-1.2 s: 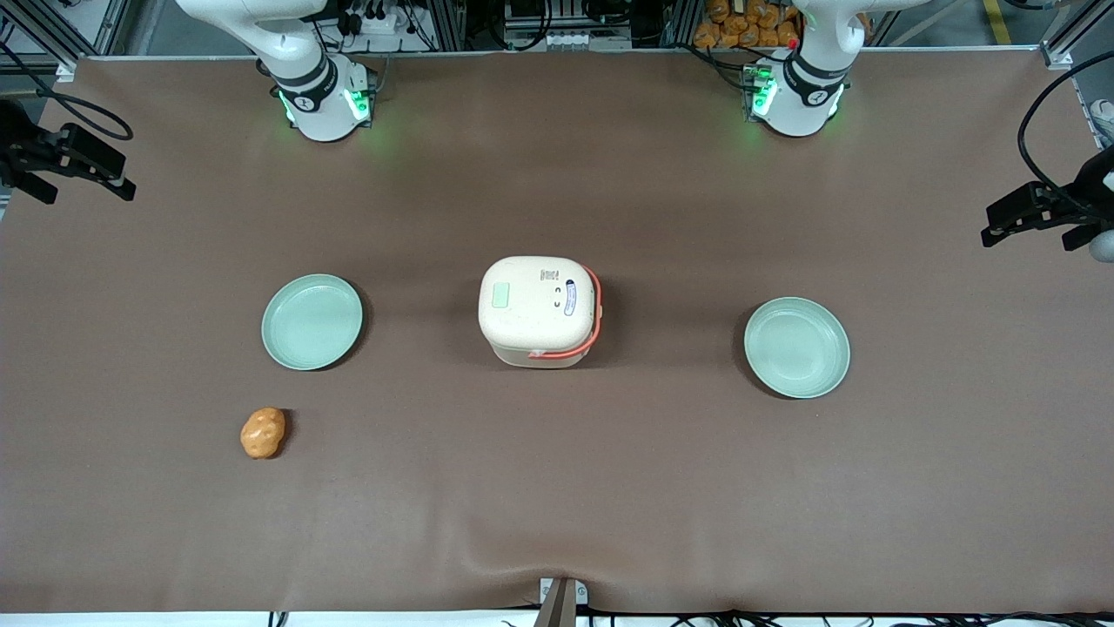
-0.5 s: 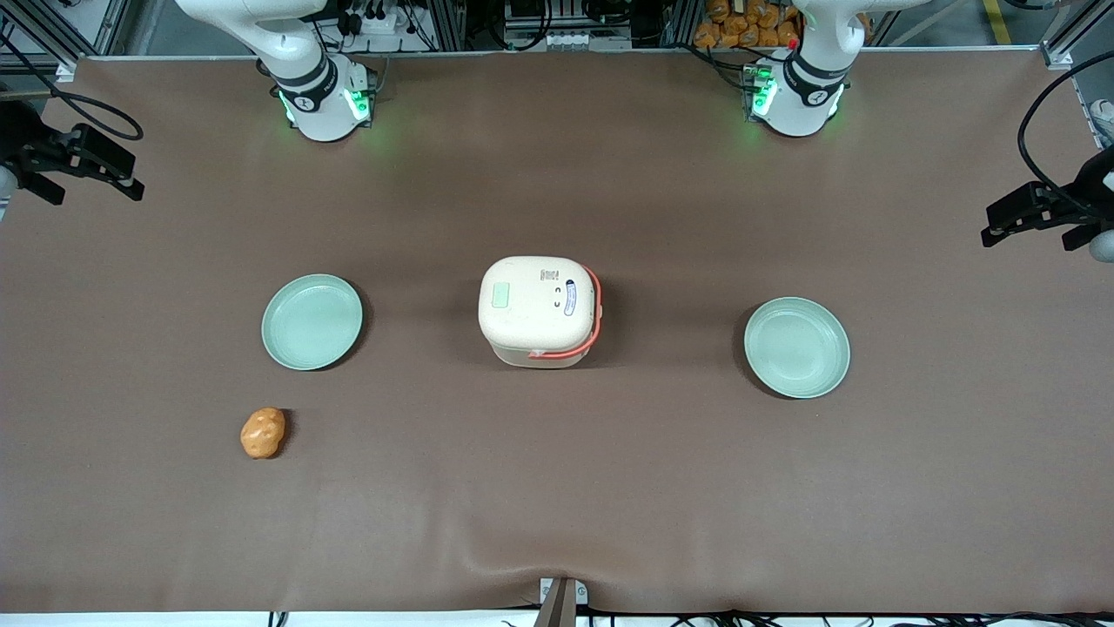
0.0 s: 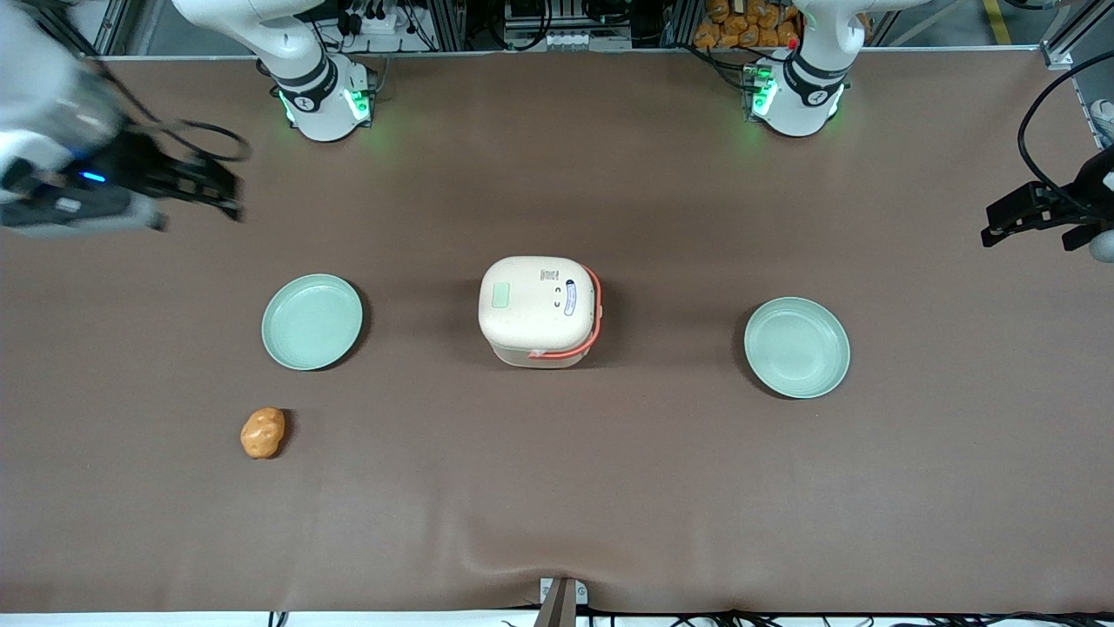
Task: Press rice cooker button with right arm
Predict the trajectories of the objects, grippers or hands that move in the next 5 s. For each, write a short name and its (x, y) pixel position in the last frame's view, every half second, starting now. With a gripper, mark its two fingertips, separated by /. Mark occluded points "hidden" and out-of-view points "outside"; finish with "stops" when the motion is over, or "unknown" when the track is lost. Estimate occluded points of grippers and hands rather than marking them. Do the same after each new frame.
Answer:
gripper: (163, 223)/(234, 214) (331, 284)/(391, 274) (445, 293)/(454, 291) (472, 287)/(473, 287) (486, 288)/(487, 288) (490, 289)/(490, 289) (493, 290)/(493, 290) (496, 289)/(496, 289) stops

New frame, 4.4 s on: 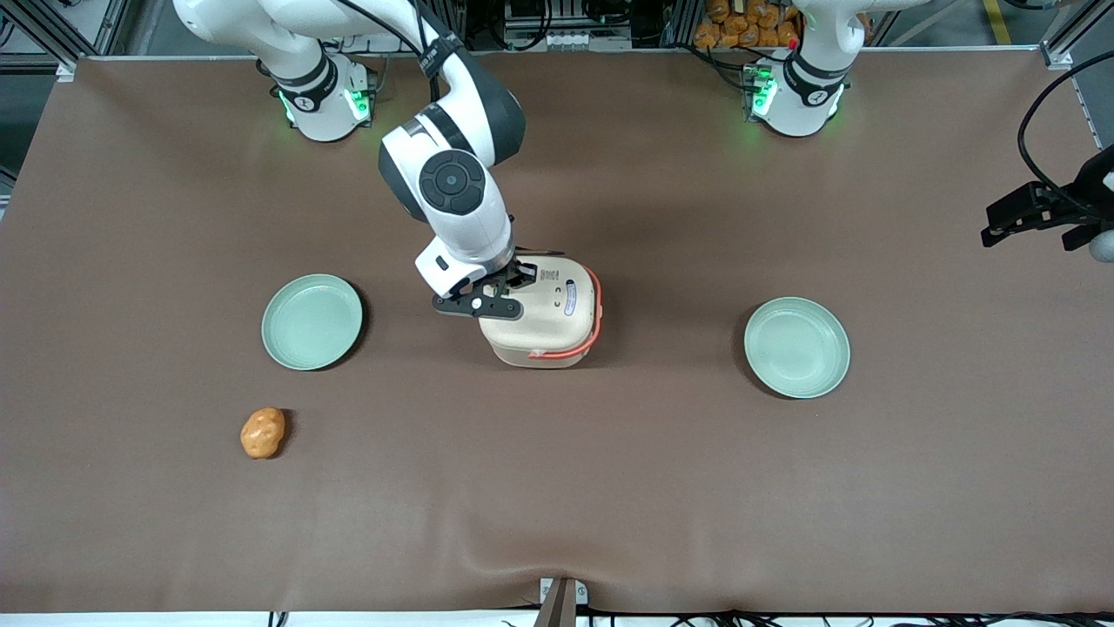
white rice cooker lid: (538, 303) (542, 296) (551, 289) (583, 280) stops
gripper: (504, 289)/(504, 289) (504, 289)/(505, 289) (459, 263)/(494, 267) (252, 231)/(321, 233) (112, 211)/(186, 213) (106, 209)/(174, 208) (86, 200)/(155, 200) (76, 201)/(148, 199) (71, 204)/(144, 201) stops

